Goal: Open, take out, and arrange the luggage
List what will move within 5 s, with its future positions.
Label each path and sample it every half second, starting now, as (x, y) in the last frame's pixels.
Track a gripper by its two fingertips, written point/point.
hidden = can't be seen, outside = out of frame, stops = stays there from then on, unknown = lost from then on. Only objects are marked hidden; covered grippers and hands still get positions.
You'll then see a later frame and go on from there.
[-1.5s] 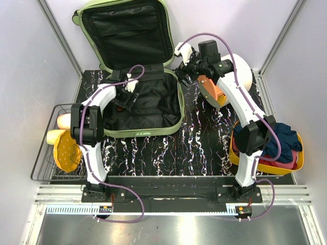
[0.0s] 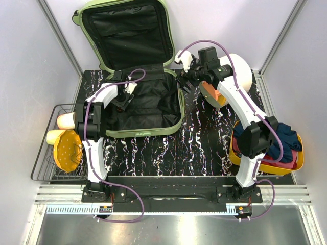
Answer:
small brown bottle: (120, 109) (135, 91) (149, 78) (152, 77) (154, 78) (156, 80) (157, 81) (159, 81) (192, 63) hidden hidden
left gripper: (123, 111)/(118, 108) (136, 93)/(134, 91) (150, 81)/(151, 77) (152, 78)/(153, 75) (153, 79)/(154, 76) (155, 82)/(156, 79) (154, 82)/(155, 79) (151, 81)/(151, 78) (145, 75)/(146, 71) (144, 91)/(146, 88) (144, 91)/(146, 88)
right gripper: (188, 93)/(178, 83) (188, 94)/(177, 83) (179, 93)/(172, 79) (158, 91)/(165, 68) (153, 93)/(160, 71) (152, 92)/(157, 74) (152, 90)/(156, 76) (155, 87)/(157, 77) (195, 70)/(192, 62) (211, 76)/(209, 71) (212, 76)/(210, 71)

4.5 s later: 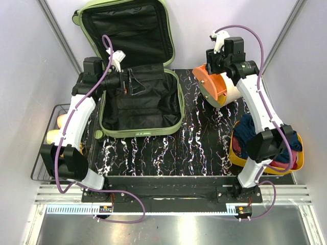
round white drawer cabinet: (225, 80) (225, 80) (225, 80) (225, 80) (225, 80) (225, 80) (229, 78) (239, 76) (242, 75) stops
orange drawer: (211, 82) (211, 82) (211, 82) (209, 82) (209, 82) (215, 80) (221, 76) (230, 74) (233, 73) stops
left gripper: (144, 91)/(146, 88) (144, 91)/(146, 88) (144, 92)/(146, 89) (144, 92)/(146, 89) (144, 92)/(146, 89) (144, 91)/(146, 88) (143, 92)/(145, 89) (144, 92)/(146, 89) (138, 100)/(137, 97) (131, 109)/(126, 106) (125, 117)/(115, 115)
right gripper: (211, 76)/(208, 71) (212, 76)/(210, 71) (212, 78)/(209, 73) (211, 81)/(206, 72) (200, 86)/(196, 77) (205, 80)/(199, 71) (211, 80)/(206, 69) (224, 79)/(219, 68) (224, 87)/(218, 78) (220, 98)/(214, 90) (217, 108)/(210, 102)

